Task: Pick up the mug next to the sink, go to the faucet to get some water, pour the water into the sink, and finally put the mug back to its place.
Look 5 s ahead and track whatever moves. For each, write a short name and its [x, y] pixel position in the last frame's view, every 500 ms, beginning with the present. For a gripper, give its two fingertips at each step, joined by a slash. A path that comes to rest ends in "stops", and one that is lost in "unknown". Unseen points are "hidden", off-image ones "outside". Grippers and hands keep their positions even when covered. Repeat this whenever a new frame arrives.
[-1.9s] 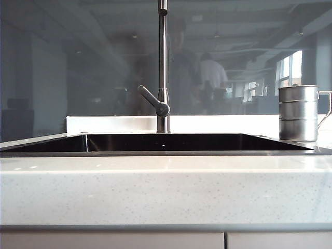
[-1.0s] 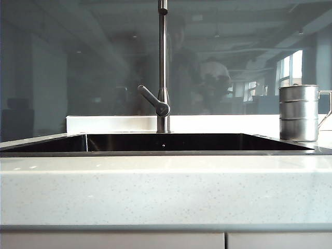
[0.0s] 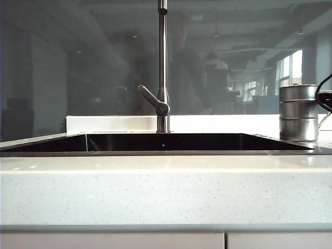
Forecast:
stainless steel mug: [300, 113] [300, 113] [297, 103] [224, 40] [178, 37] [165, 30] [164, 24] [164, 26] stops
robot's left gripper: outside outside outside outside outside [86, 89]/[92, 87] [134, 89]/[144, 80] [148, 90]/[156, 82] [150, 89]/[154, 82] [147, 86]/[151, 81] [144, 93]/[150, 89]
robot's right gripper: [325, 103]/outside [316, 101]/[330, 102] [322, 102]/[324, 102] [237, 38]/[239, 39] [184, 43]/[185, 43] [185, 23]/[186, 23] [184, 23]/[186, 24] [184, 25]/[185, 26] stops

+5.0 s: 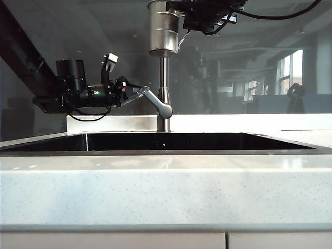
stainless steel mug: [165, 28] [165, 29] [165, 31] [172, 46] [208, 51] [216, 41] [219, 34] [220, 32] [221, 32] [217, 40] [248, 42]
robot's left gripper: [144, 93]/[149, 89] [143, 93]/[149, 89] [137, 90]/[146, 87] [136, 87]/[145, 85] stops
robot's right gripper: [184, 27]/[186, 27] [184, 28]/[186, 28] [184, 29]/[185, 29] [189, 36]/[190, 36] [210, 31]/[211, 29] [203, 18]/[203, 14] [198, 17]/[197, 13] [200, 12]/[199, 11] [201, 13]/[201, 11] [213, 16]/[214, 14] [259, 32]/[261, 31]

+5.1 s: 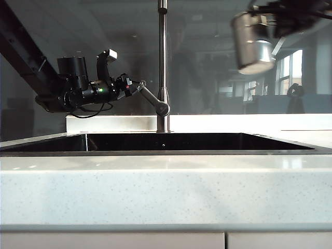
stainless steel mug: [254, 43] [271, 65] [288, 87] [306, 109] [307, 112] stops
robot's left gripper: [135, 87]/[145, 84] [136, 90]/[146, 87] [138, 93]/[147, 90] [138, 93]/[147, 90] stops
robot's right gripper: [270, 36]/[271, 36] outside outside [330, 100]/[331, 100] [325, 100]/[331, 100] [323, 101]/outside outside outside outside outside outside

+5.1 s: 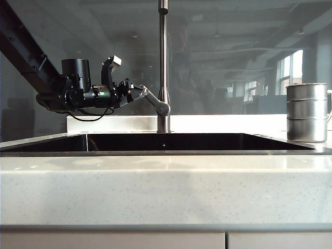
robot's left gripper: [138, 96]/[147, 92] [138, 96]/[147, 92] [138, 96]/[147, 92] [138, 96]/[147, 92] [138, 96]/[147, 92] [138, 96]/[147, 92] [138, 97]/[147, 93] [120, 82]/[132, 74] [88, 25]/[105, 19] outside outside

